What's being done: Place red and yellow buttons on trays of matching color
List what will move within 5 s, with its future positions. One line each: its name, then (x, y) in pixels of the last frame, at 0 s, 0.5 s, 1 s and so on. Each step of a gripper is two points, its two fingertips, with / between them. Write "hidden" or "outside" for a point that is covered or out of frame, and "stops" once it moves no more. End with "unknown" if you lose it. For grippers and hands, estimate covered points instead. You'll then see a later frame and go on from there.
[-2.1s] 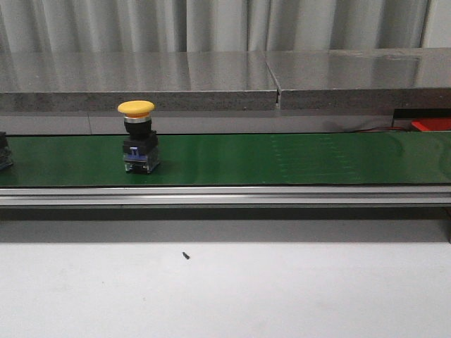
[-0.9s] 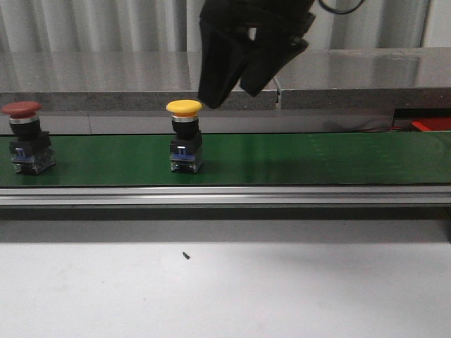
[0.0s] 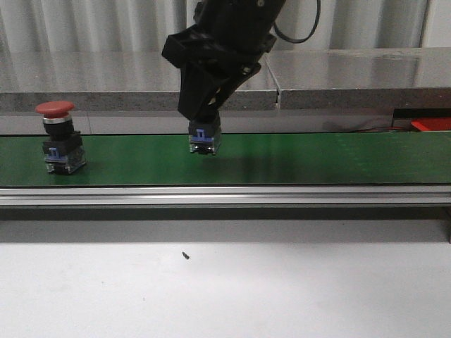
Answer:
yellow push button: (204, 119) (309, 77) hidden hidden hidden hidden hidden hidden hidden hidden hidden
red push button: (61, 138) (80, 137) (99, 137) (121, 137) (143, 137) (161, 137) (178, 137) (196, 136) (214, 136) (230, 136) (249, 136)
robot's right gripper: (187, 112)/(207, 107) (286, 63)/(308, 60) outside outside outside outside outside outside outside (425, 91)/outside (325, 123)/(351, 112)

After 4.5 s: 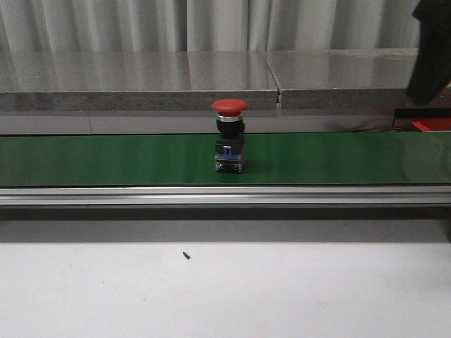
red push button: (230, 136) (249, 136) (269, 135) (290, 129) (419, 88) hidden hidden hidden hidden hidden hidden
robot's right gripper: (425, 91)/outside (325, 123)/(351, 112) (277, 122)/(294, 112) (274, 120)/(287, 112) (417, 51)/(437, 48) outside outside outside outside outside outside

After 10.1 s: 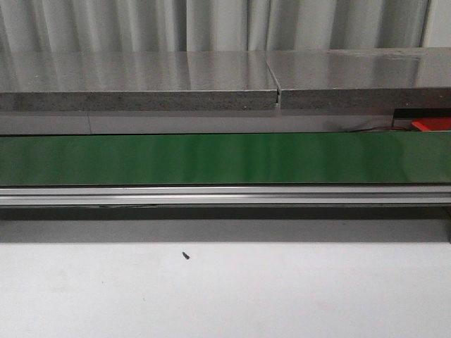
red push button with yellow tab: hidden hidden hidden hidden hidden hidden hidden hidden hidden (12, 134) (23, 134)

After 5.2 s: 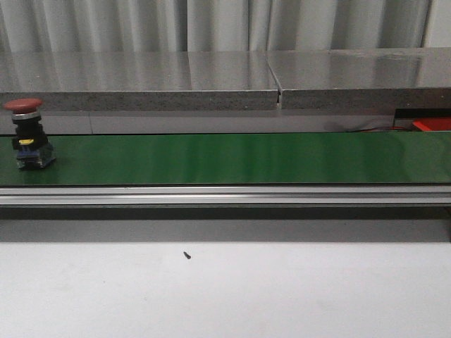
red push button with yellow tab: (30, 134) (51, 134) (67, 134) (82, 134) (99, 134) (117, 134) (135, 133) (156, 133) (178, 133) (200, 133) (221, 132)
yellow push button with yellow tab: hidden hidden hidden hidden hidden hidden hidden (4, 143) (15, 138) (33, 137) (52, 137)
robot's right gripper: outside outside outside outside outside outside outside outside outside/(419, 5) (296, 74)/(325, 76) (234, 112)/(260, 104)

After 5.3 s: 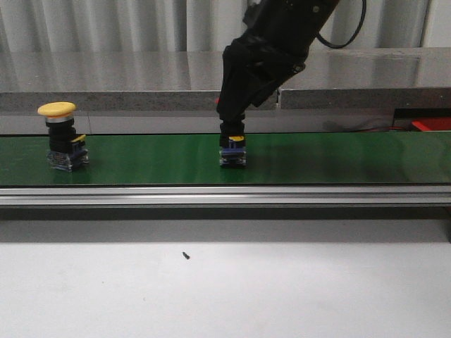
red push button with yellow tab: (233, 132) (242, 122) (331, 48) (442, 54) hidden hidden hidden hidden hidden hidden hidden
yellow push button with yellow tab: (63, 137) (80, 137) (98, 137) (118, 136) (137, 136) (155, 136) (173, 136) (192, 136) (211, 135) (232, 135) (253, 135)
robot's right gripper: (228, 109)/(253, 101) (237, 101)/(253, 96) (330, 22)/(348, 22) outside outside outside outside outside outside (436, 26)/outside (347, 61)/(380, 62)

